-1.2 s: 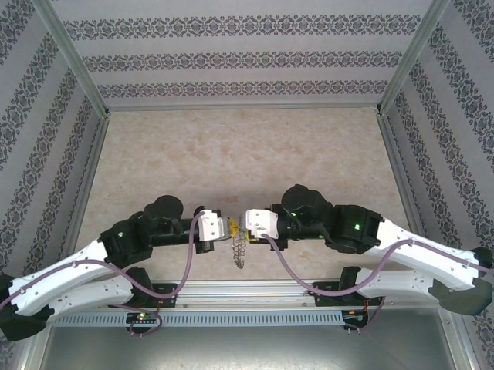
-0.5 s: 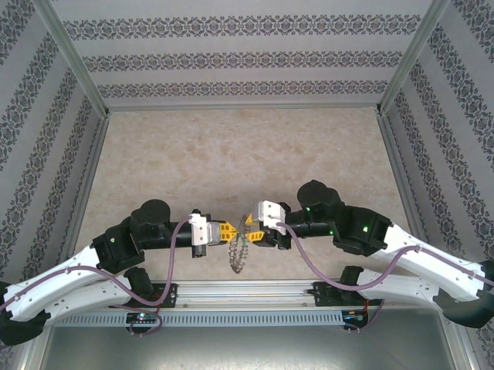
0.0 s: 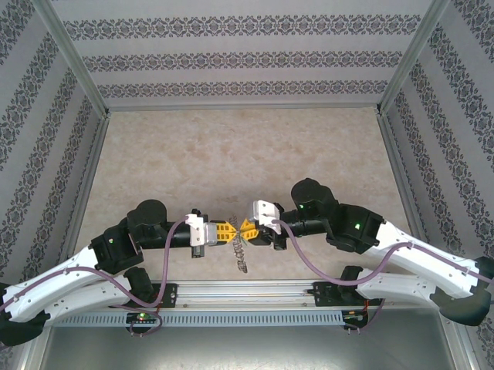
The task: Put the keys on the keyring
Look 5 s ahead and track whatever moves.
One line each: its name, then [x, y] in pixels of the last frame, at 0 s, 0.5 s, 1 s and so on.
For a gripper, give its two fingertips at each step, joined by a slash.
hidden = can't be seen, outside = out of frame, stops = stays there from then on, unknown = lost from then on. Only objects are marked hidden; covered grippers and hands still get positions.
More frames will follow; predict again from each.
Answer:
metal disc with keyrings: [239, 244] [240, 244] [241, 244] [241, 244] [241, 244] [243, 234] [236, 212] [229, 189] [229, 188] [234, 203] [235, 206]
key with green tag: [244, 238] [244, 237] [244, 237] [244, 236] [244, 236] [249, 230] hidden hidden hidden [257, 224] [257, 224]
robot's left gripper: [237, 233]/[237, 234] [237, 234]/[237, 235] [238, 232]/[238, 232] [239, 232]/[239, 233] [239, 232]/[239, 232] [241, 225]/[241, 225] [237, 212]/[242, 226] [214, 207]/[225, 221] [210, 202]/[223, 216] [214, 200]/[228, 214] [208, 186]/[232, 206]
robot's right gripper: [241, 235]/[241, 231] [241, 233]/[241, 232] [250, 241]/[251, 226] [242, 245]/[243, 229] [241, 235]/[241, 235] [247, 226]/[247, 226] [246, 219]/[246, 219] [237, 179]/[237, 179] [229, 176]/[229, 175] [252, 214]/[254, 212] [261, 204]/[270, 197]

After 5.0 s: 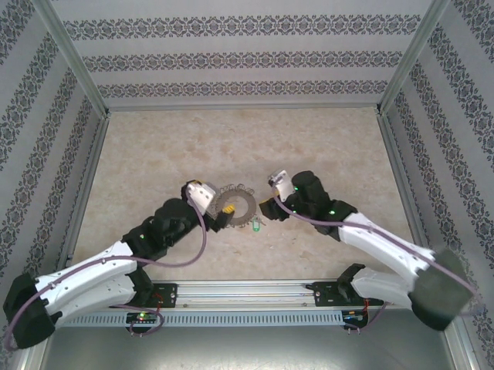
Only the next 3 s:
robot's left gripper: [207, 185]/[232, 205] [157, 166]/[186, 166] [135, 175]/[163, 169] [131, 166]/[160, 162] [140, 175]/[167, 174] stops
robot's right gripper: [261, 204]/[271, 196] [298, 180]/[325, 173] [318, 183]/[345, 182] [319, 172]/[346, 171] [317, 176]/[345, 174] [319, 169]/[345, 169] [319, 168]/[345, 168]

